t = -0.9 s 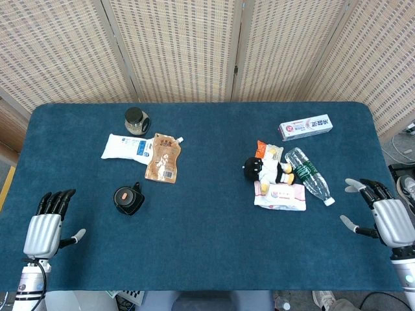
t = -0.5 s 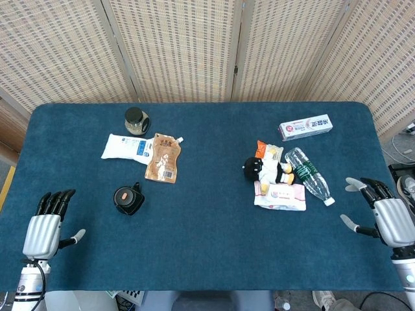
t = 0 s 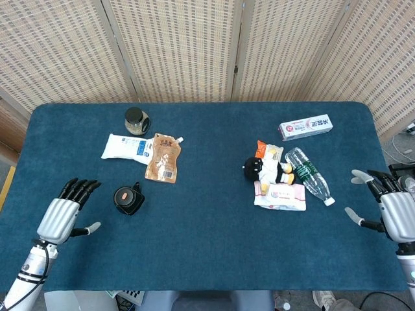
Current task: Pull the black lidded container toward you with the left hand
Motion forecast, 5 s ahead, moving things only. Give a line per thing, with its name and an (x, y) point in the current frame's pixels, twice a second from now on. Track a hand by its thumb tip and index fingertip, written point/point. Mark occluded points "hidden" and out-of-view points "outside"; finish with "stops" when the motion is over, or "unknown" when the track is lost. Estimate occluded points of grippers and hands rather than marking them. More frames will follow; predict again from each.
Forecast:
black lidded container: (128, 200) (128, 200) (128, 200) (128, 200) (123, 202) (113, 206) (107, 208) (105, 209) stops
left robot hand: (100, 224)/(100, 184) (135, 222)/(137, 186) (151, 219)/(154, 189) (151, 220)/(150, 195) (144, 226)/(141, 203) (130, 236)/(126, 212) (121, 244)/(114, 218) (114, 244)/(104, 218) (110, 242)/(99, 219) stops

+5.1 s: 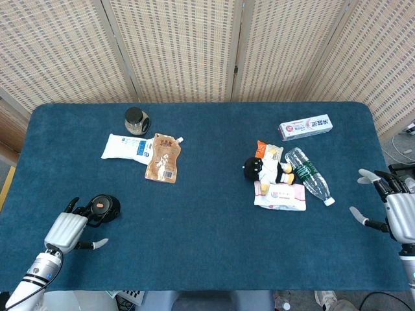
black lidded container: (104, 209) (103, 210) (103, 211) (102, 215) (103, 219) (108, 224) (106, 228) (104, 224) (103, 223) (102, 222) (97, 220)
left robot hand: (108, 240)/(97, 219) (110, 242)/(99, 221) (112, 246)/(101, 224) (115, 247)/(103, 226) (119, 241)/(106, 225) (122, 233)/(106, 220) (119, 222)/(102, 216) (113, 213)/(99, 209) (109, 212)/(97, 208) (106, 211)/(96, 208) (105, 212)/(96, 208)
right robot hand: (350, 207)/(359, 170) (350, 208)/(359, 171) (350, 209)/(358, 172) (351, 210)/(360, 173) (354, 209)/(363, 172) (355, 209)/(365, 172) (357, 211)/(368, 174) stops

